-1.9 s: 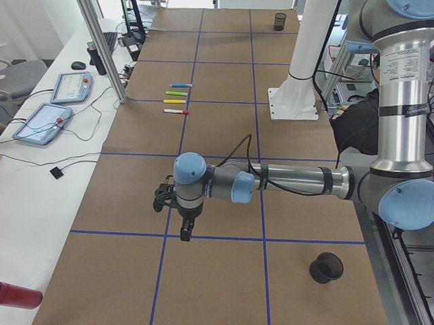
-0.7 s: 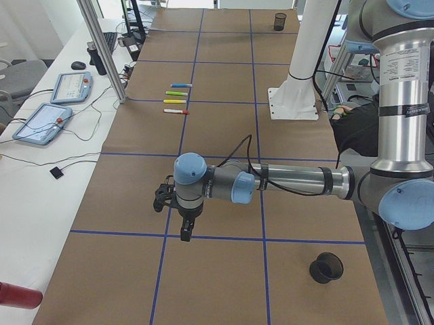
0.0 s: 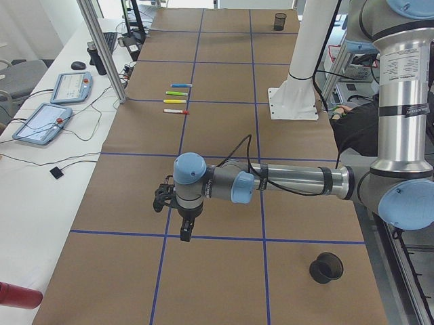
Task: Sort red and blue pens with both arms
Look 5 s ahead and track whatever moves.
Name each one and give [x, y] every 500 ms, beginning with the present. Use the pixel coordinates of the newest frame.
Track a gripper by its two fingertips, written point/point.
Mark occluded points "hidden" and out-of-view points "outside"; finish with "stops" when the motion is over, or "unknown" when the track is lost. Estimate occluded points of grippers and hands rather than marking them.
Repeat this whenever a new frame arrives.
robot's left gripper: [187, 238]/[193, 214] [187, 237]/[193, 214] [183, 231]/[189, 208] [176, 223]/[184, 201] [172, 213]/[180, 192] [163, 175]/[172, 158] [173, 124]/[177, 110] [174, 103]/[177, 91] [176, 109]/[179, 98] [178, 114]/[181, 104] [179, 113]/[182, 104]
robot's right gripper: [215, 6]/[216, 0] [214, 6]/[216, 0] [212, 6]/[214, 1] [212, 7]/[213, 2] [213, 9]/[213, 5] [212, 10]/[212, 6] [213, 13]/[213, 8] [213, 13]/[213, 9] [213, 13]/[212, 9] [212, 14]/[212, 10] [206, 16]/[208, 13]

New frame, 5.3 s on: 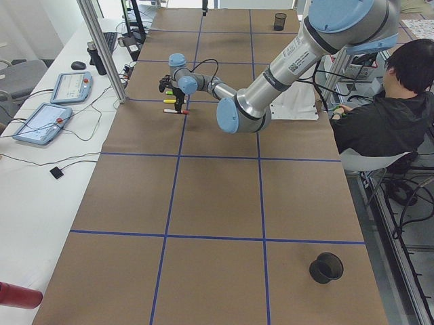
white pen with red cap: [176, 111] [176, 111] [174, 111] [169, 110] [164, 109] [157, 114] [152, 119] stops
robot's left gripper: [179, 114]/[182, 105] [181, 115]/[184, 107] [182, 115]/[184, 109] [182, 112]/[183, 110] [174, 109]/[175, 107] [165, 116]/[165, 113] [159, 122]/[159, 120] stops
robot's right gripper: [203, 18]/[205, 15] [201, 21]/[203, 17] [201, 21]/[203, 18] [201, 21]/[203, 18] [199, 23]/[201, 19] [194, 47]/[195, 42] [188, 69]/[191, 61] [187, 81]/[189, 73] [187, 87]/[188, 79] stops

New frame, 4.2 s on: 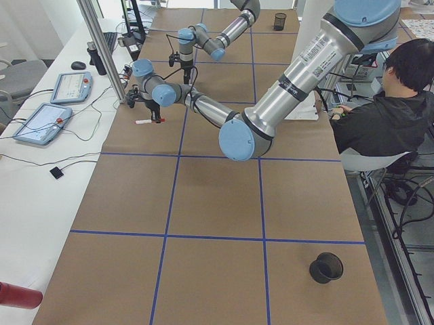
white pen with red cap: [150, 121] [150, 121] [150, 121] [150, 121] [150, 121] [151, 122] [157, 125] [166, 132] [178, 143] [185, 149] [184, 146]
blue pen: hidden hidden hidden hidden hidden [178, 74] [182, 65] [189, 48] [198, 27] [211, 11] [234, 4]
robot's left gripper: [159, 123]/[159, 120] [159, 123]/[159, 120] [159, 122]/[159, 120] [158, 122]/[159, 119] [159, 122]/[159, 119] [160, 123]/[160, 120] [164, 124]/[165, 122] [174, 140]/[175, 138] [189, 153]/[190, 150] [195, 154]/[196, 151] [194, 151]/[195, 148]
robot's right gripper: [187, 87]/[188, 79] [187, 87]/[188, 81] [187, 87]/[188, 82] [187, 88]/[188, 83] [187, 87]/[187, 85] [184, 82]/[184, 80] [188, 68]/[188, 67] [195, 48]/[195, 47] [200, 25]/[199, 23] [213, 11]/[213, 9] [236, 4]/[236, 3]

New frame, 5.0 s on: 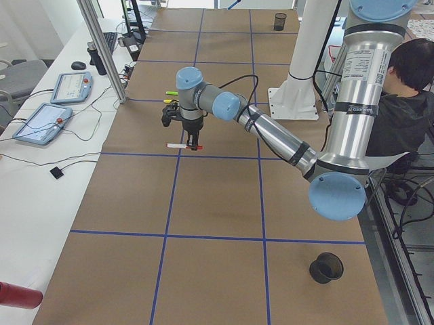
white pen with red cap: [184, 146] [183, 143] [182, 140] [181, 136] [181, 135] [180, 134] [180, 133] [180, 133] [181, 137] [192, 160] [207, 192]
blue pen: [235, 4] [249, 5] [264, 5] [278, 5] [279, 10] [279, 15] [279, 20] stops
robot's left gripper: [194, 151]/[195, 148] [192, 144]/[193, 141] [192, 142]/[192, 139] [191, 140]/[192, 137] [190, 138]/[191, 135] [190, 138]/[191, 135] [189, 137]/[190, 134] [189, 137]/[190, 134] [190, 138]/[190, 135] [197, 154]/[198, 151] [219, 196]/[219, 193]
robot's right gripper: [237, 4]/[237, 3] [259, 0]/outside outside [281, 4]/[283, 3] [284, 5]/[286, 5] [285, 6]/[286, 5] [285, 7]/[286, 6] [278, 6]/[284, 5] outside outside outside

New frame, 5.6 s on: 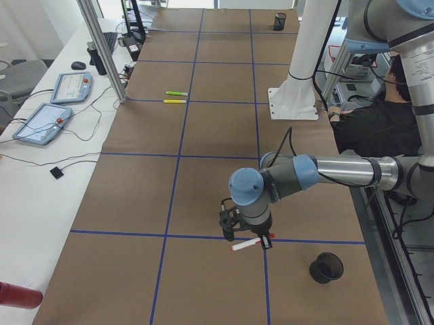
white pen with red cap: [253, 242] hidden hidden hidden hidden hidden hidden hidden hidden [328, 263] [328, 263]
robot's left gripper: [266, 241]/[265, 236] [312, 242]/[309, 238] [334, 234]/[330, 231] [344, 238]/[339, 236] [347, 241]/[342, 239] [353, 245]/[336, 237] [345, 257]/[318, 241] [295, 252]/[276, 227] [218, 211]/[215, 187] [183, 205]/[184, 182] [183, 223]/[183, 199]
robot's right gripper: outside [201, 2]/outside [200, 3]/outside [200, 4]/[205, 0] [200, 5]/[205, 1] [200, 6]/[205, 2] [200, 6]/[205, 2] [202, 12]/[206, 8] [202, 20]/[206, 14] [204, 15]/[208, 9] [210, 9]/[213, 4]

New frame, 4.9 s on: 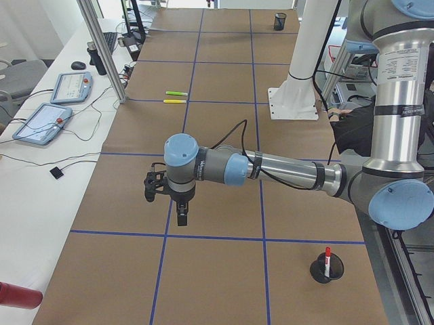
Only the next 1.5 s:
robot's left gripper: [181, 219]/[182, 196] [185, 232]/[185, 207] stops

